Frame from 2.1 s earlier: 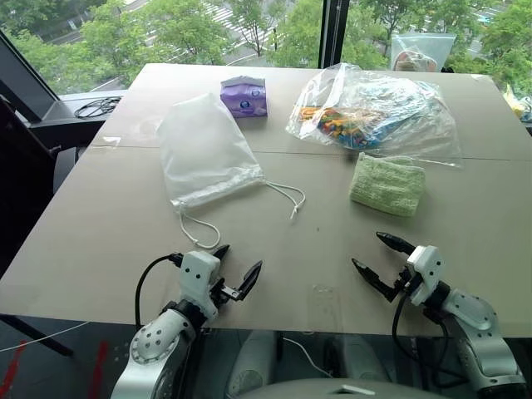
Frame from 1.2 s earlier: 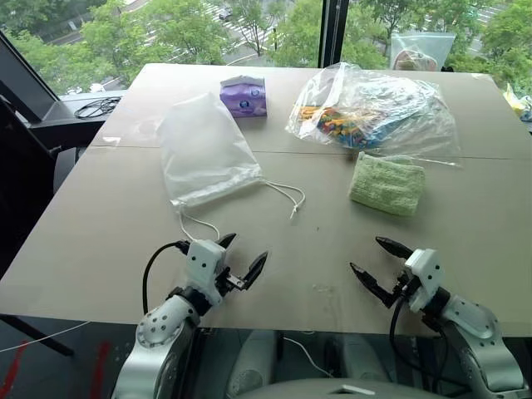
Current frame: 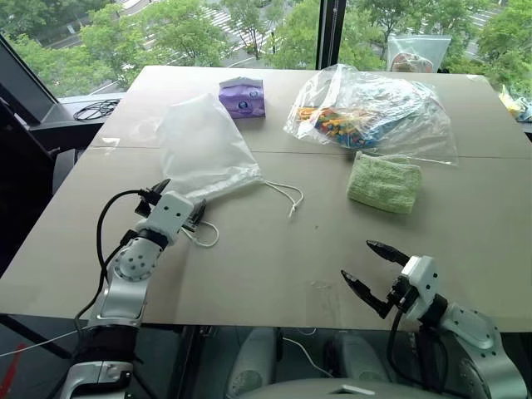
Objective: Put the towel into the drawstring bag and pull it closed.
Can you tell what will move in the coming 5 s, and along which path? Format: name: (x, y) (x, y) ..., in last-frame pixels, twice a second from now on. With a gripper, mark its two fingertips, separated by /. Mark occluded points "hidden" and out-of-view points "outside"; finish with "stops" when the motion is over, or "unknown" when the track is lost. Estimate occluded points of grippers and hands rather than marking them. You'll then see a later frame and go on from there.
translucent white drawstring bag: (206, 151) (207, 149) (208, 146) (215, 145) (221, 145) (218, 148) (214, 152) (222, 148) (244, 147) (258, 146) (249, 130)
green towel: (387, 185) (387, 185) (387, 185) (384, 183) (382, 178) (388, 176) (393, 174) (362, 172) (311, 180) (293, 184) (297, 185)
left gripper: (170, 179)/(205, 199) (177, 175)/(199, 188) (187, 175)/(191, 178) (189, 156)/(193, 159) (191, 150)/(195, 153) (188, 155)/(192, 157) (184, 159)/(189, 162) (205, 158)/(209, 160) (234, 156)/(239, 157) (246, 154)/(251, 155) (265, 155)/(269, 158)
right gripper: (341, 270)/(366, 241) (332, 264)/(359, 235) (324, 255)/(352, 227) (338, 227)/(363, 198) (359, 193)/(377, 163) (372, 183)/(384, 164) (384, 173)/(391, 164) (360, 182)/(363, 177) (311, 196)/(314, 191) (298, 188)/(301, 183) (295, 186)/(298, 181)

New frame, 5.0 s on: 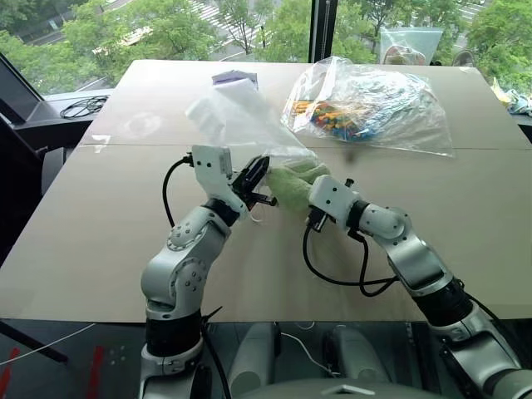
translucent white drawstring bag: (249, 130) (239, 114) (238, 97) (237, 101) (235, 105) (264, 115) (285, 140) (278, 162) (266, 177) (264, 195) (260, 201)
green towel: (297, 185) (306, 160) (306, 152) (308, 148) (307, 157) (322, 162) (322, 162) (309, 165) (305, 175) (303, 193) (302, 199)
left gripper: (265, 155)/(269, 158) (280, 168)/(283, 169) (286, 165)/(288, 167) (305, 173)/(307, 175) (315, 180)/(317, 182) (312, 186)/(314, 188) (309, 189)/(311, 191) (315, 193)/(318, 195) (318, 195)/(321, 198) (318, 193)/(321, 195) (309, 186)/(312, 188)
right gripper: (295, 186)/(298, 181) (308, 165)/(311, 160) (305, 157)/(309, 153) (309, 154)/(313, 151) (305, 165)/(309, 161) (322, 164)/(326, 160) (329, 158)/(332, 155) (315, 161)/(319, 158) (306, 168)/(309, 164) (301, 183)/(303, 179) (302, 194)/(303, 189)

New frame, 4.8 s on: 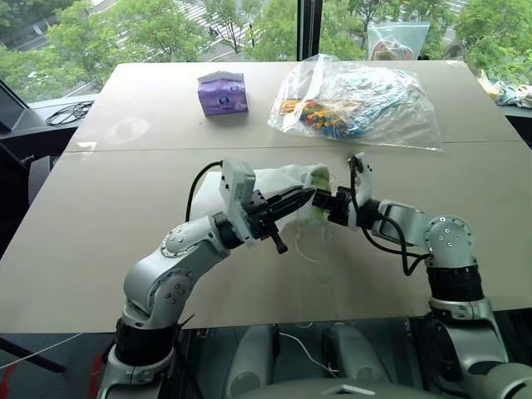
translucent white drawstring bag: (262, 198) (257, 207) (264, 213) (288, 184) (299, 171) (300, 170) (300, 170) (300, 170) (305, 169) stops
green towel: (303, 198) (300, 201) (293, 212) (306, 191) (312, 178) (313, 174) stops
left gripper: (313, 188)/(315, 190) (304, 182)/(307, 184) (314, 180)/(318, 182) (304, 177)/(307, 180) (297, 170)/(301, 173) (295, 161)/(298, 164) (293, 161)/(296, 163) (291, 161)/(294, 163) (279, 153)/(301, 166) (258, 156)/(288, 177) (278, 181)/(302, 206)
right gripper: (299, 195)/(301, 191) (305, 192)/(307, 187) (291, 209)/(293, 205) (302, 183)/(304, 180) (333, 183)/(345, 175) (353, 223)/(372, 207) (347, 211)/(367, 198) (354, 197)/(357, 193) (375, 180)/(379, 176) (387, 170)/(390, 166) (384, 168)/(387, 164)

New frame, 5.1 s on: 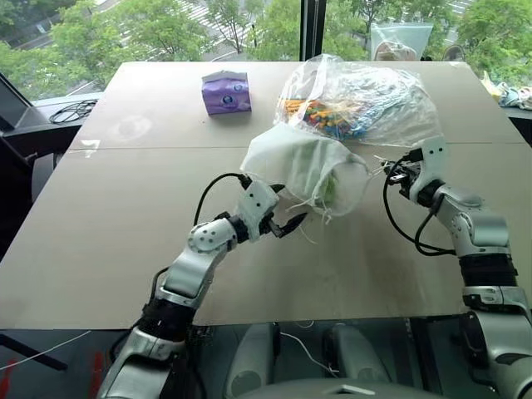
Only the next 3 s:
translucent white drawstring bag: (308, 168) (308, 168) (306, 167) (301, 155) (316, 148) (291, 179) (293, 180)
green towel: (315, 173) (314, 173) (312, 171) (303, 158) (319, 153) (287, 191) (286, 192)
left gripper: (285, 186)/(308, 213) (256, 173)/(284, 195) (237, 168)/(244, 172) (177, 145)/(182, 145) (105, 144)/(109, 144) (132, 176)/(166, 195) (195, 217)/(224, 237)
right gripper: (383, 167)/(387, 164) (385, 171)/(388, 168) (382, 168)/(386, 165) (417, 146)/(421, 144) (502, 140)/(505, 138) (436, 162)/(455, 155) (392, 190)/(413, 178)

